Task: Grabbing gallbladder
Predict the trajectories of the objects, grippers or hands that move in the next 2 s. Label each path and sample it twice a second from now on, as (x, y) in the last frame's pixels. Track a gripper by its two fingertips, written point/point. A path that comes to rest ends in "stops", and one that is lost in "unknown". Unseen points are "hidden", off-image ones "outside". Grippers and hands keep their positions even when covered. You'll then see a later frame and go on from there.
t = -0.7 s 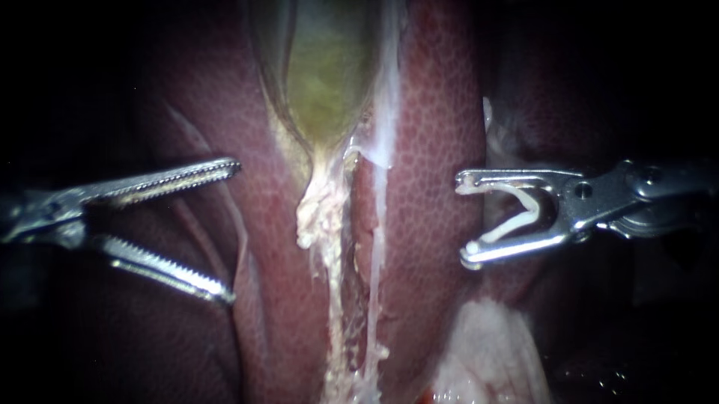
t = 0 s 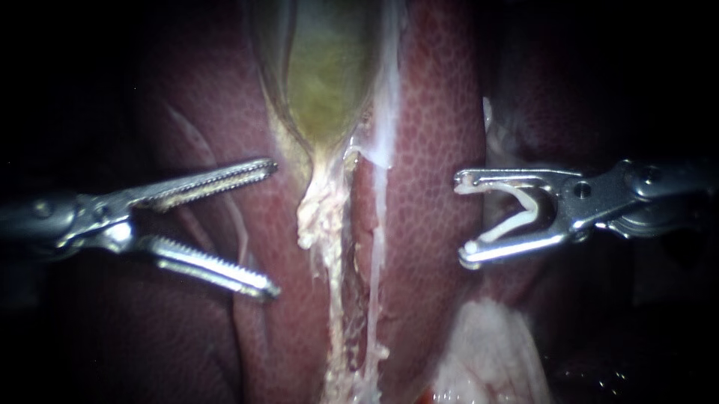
left gripper: (275, 166)/(279, 292) (326, 195)/(329, 263) (338, 215)/(338, 222) (309, 203)/(309, 210) (270, 183)/(270, 190)

